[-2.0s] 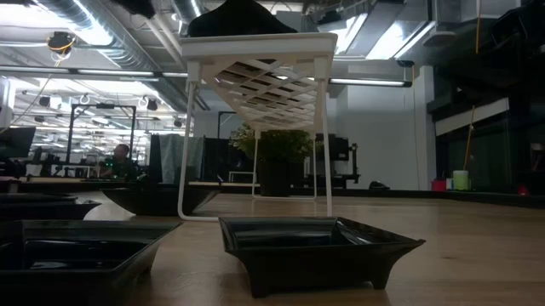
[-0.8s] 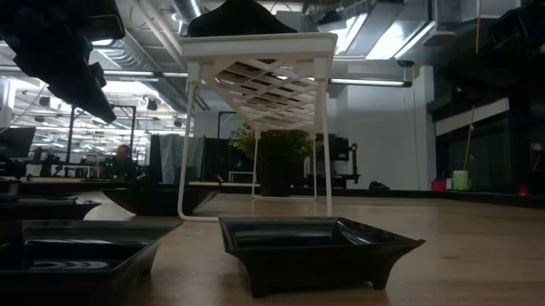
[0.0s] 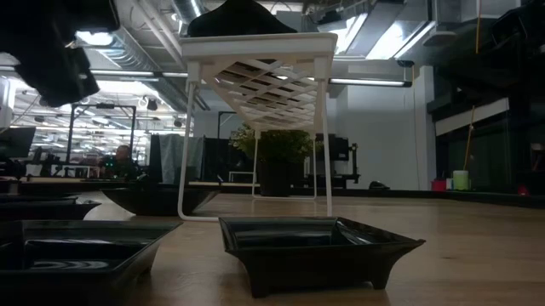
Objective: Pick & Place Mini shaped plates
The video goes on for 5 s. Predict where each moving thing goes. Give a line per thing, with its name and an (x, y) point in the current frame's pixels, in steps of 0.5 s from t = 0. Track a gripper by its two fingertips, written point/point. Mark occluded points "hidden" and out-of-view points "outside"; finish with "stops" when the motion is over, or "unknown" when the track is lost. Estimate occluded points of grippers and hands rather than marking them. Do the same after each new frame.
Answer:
black rounded mini plate: hidden hidden hidden hidden hidden hidden hidden hidden (5, 51) (37, 17) hidden
robot's left gripper: (75, 98)/(67, 86) outside outside outside outside outside outside outside (8, 65)/(8, 65) (83, 14)/(83, 14) outside

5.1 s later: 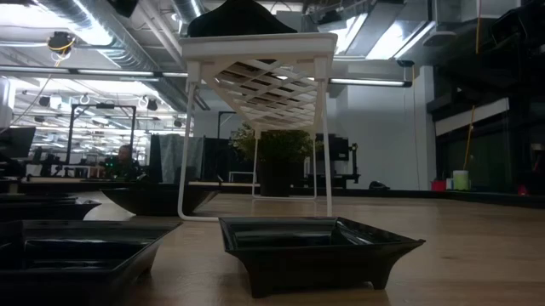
black rounded mini plate: hidden (186, 3) (200, 3) (214, 14) (225, 26) (233, 28) (237, 30) stops
robot's left gripper: outside outside outside (228, 27)/(228, 27) (240, 40)/(240, 40) (258, 51)/(258, 51) (261, 75)/(261, 75) (259, 79)/(260, 79) (258, 80)/(261, 78) (263, 72)/(266, 69) (245, 23)/(244, 17)

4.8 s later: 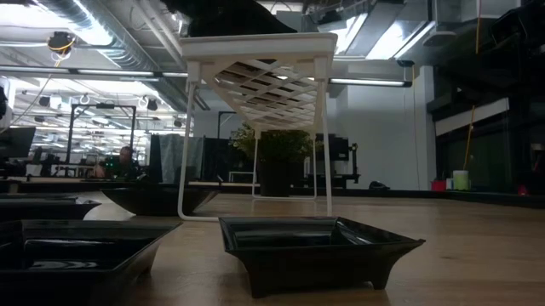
black square mini plate: (36, 202) (36, 202) (36, 202) (36, 202) (36, 202) (36, 202) (36, 202) (36, 202) (75, 157) (115, 113) (147, 91)
robot's left gripper: (261, 40)/(262, 35) outside outside (39, 27)/(20, 10) outside outside outside outside (19, 165)/(19, 165) (100, 90)/(100, 90) (134, 88)/(134, 88)

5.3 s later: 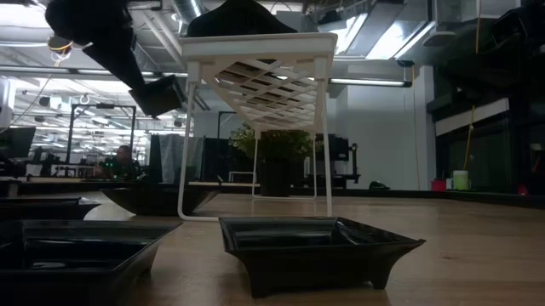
black square mini plate: (158, 96) (199, 86) (208, 82) (211, 67) (220, 49) (245, 40) (265, 37) (264, 46) (258, 59) (255, 71) (253, 77)
robot's left gripper: (144, 93)/(144, 93) (173, 63)/(173, 63) (177, 63)/(177, 63) (184, 58)/(184, 58) (202, 51)/(201, 51) (233, 39)/(233, 39) (247, 41)/(247, 41) (250, 43)/(250, 43) (252, 66)/(252, 66) (248, 69)/(248, 69) (244, 77)/(244, 77)

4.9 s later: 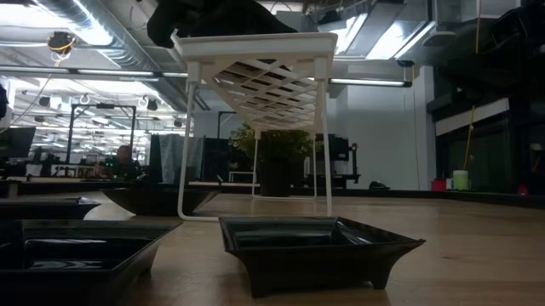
robot's left gripper: (244, 76)/(244, 76) (245, 80)/(244, 80) (246, 79)/(243, 79) (254, 73)/(251, 72) (254, 70)/(250, 66) (243, 57)/(238, 53) (187, 57)/(181, 49) (138, 75)/(126, 63) (110, 81)/(93, 69) (122, 81)/(107, 72) (121, 126)/(106, 124)

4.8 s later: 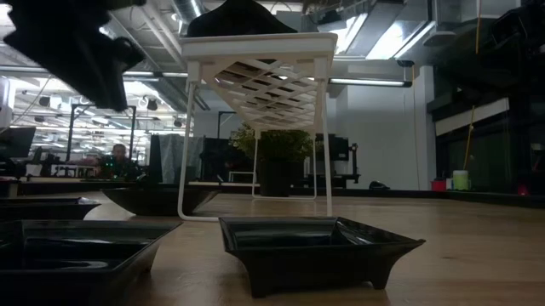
black curved mini plate: (160, 200) (160, 200) (160, 200) (160, 200) (160, 200) (160, 200) (160, 200) (162, 200) (164, 200) (154, 195) (141, 171)
robot's left gripper: (121, 108)/(106, 103) (129, 147)/(112, 148) (130, 138)/(114, 143) (136, 167)/(120, 176) (132, 170)/(114, 179) (137, 180)/(120, 190) (139, 185)/(123, 195) (138, 186)/(125, 194) (130, 197)/(130, 197) (123, 191)/(123, 191) (111, 176)/(111, 176)

